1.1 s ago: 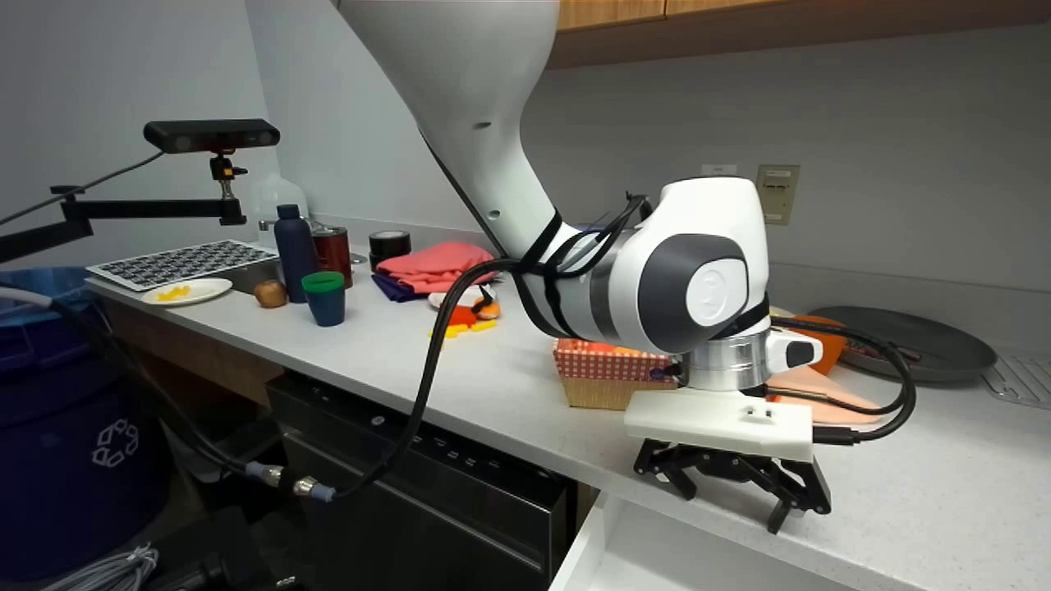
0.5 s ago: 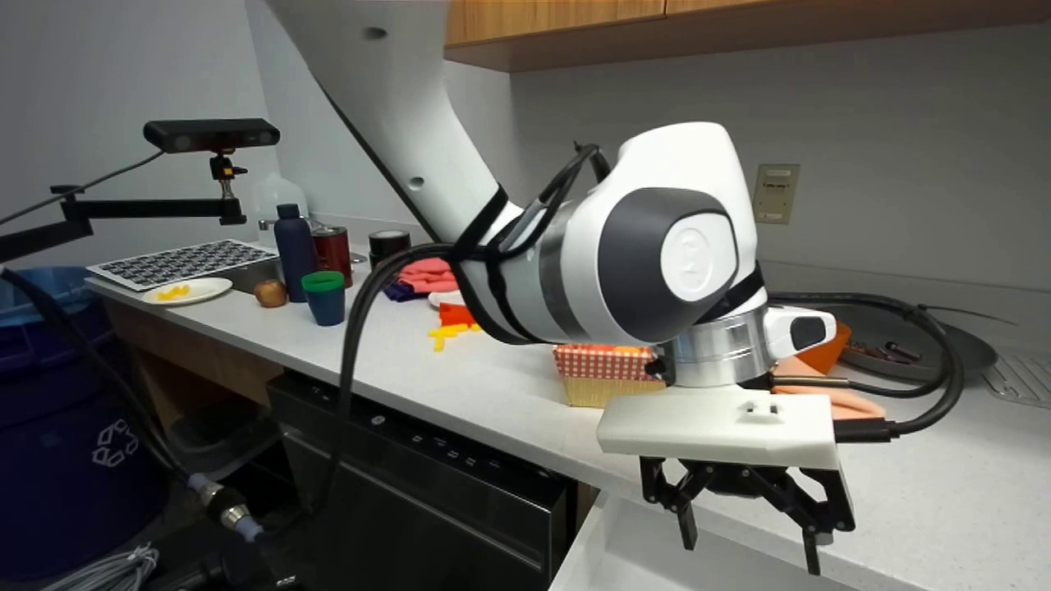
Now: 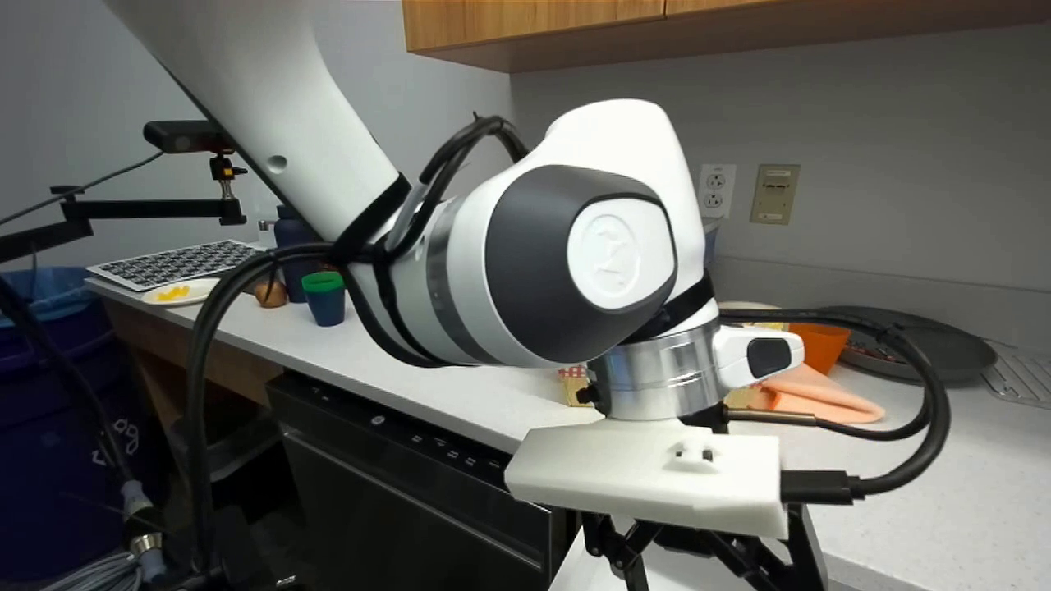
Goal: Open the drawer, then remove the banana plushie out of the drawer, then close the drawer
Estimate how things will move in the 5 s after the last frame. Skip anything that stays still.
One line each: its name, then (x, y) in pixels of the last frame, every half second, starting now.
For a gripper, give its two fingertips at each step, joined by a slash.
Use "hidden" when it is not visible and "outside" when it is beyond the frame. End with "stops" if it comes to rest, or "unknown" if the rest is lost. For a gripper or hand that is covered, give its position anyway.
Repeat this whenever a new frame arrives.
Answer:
gripper: outside outside outside outside outside outside outside outside outside (713, 569)/(625, 544) (717, 552)/(633, 521)

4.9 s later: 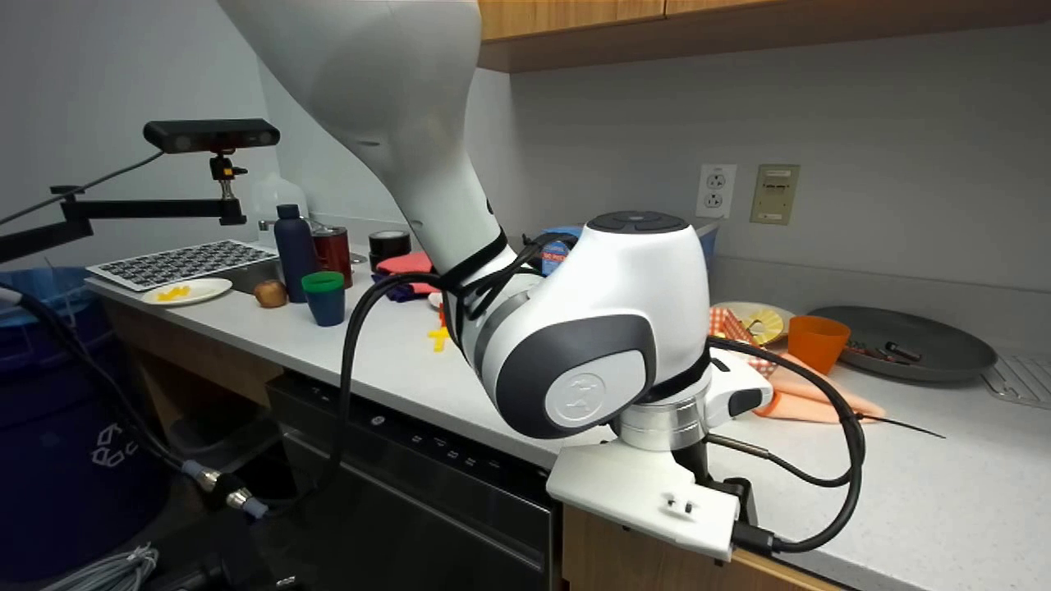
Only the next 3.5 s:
gripper: (716, 555)/(632, 525) (726, 560)/(643, 521) outside/(613, 560) (709, 552)/(609, 511) (745, 525)/(633, 491) stops

